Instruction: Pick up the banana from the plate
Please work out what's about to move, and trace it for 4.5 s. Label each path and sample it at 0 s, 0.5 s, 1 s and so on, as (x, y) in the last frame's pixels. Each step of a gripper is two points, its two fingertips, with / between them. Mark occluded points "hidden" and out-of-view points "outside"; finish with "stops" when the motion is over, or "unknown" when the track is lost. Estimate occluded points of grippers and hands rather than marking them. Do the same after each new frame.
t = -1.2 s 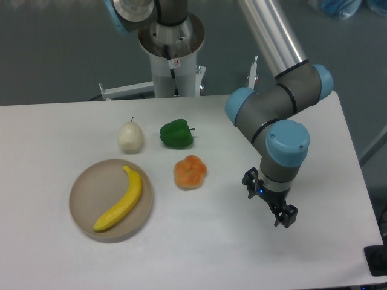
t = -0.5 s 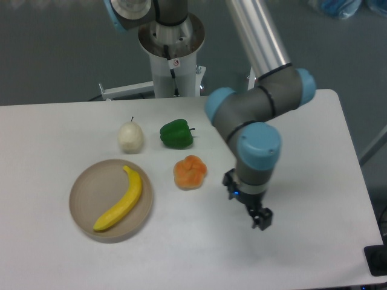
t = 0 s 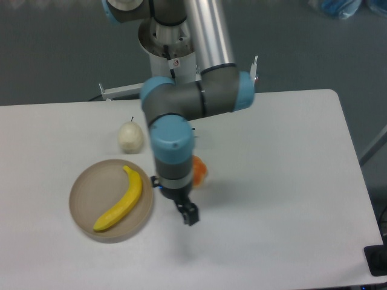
yellow banana: (123, 202) (123, 202) (123, 202) (122, 202) (136, 200) (163, 196) (191, 191) (216, 185) (235, 186) (260, 191)
gripper: (196, 221)/(177, 194) (139, 218)/(119, 193) (130, 221)/(107, 201) (126, 218)/(113, 207) (119, 217)/(109, 208) (153, 215)/(141, 207) (198, 206)/(186, 197) (220, 201)/(207, 192) (238, 199)/(226, 190) (266, 206)/(258, 200)

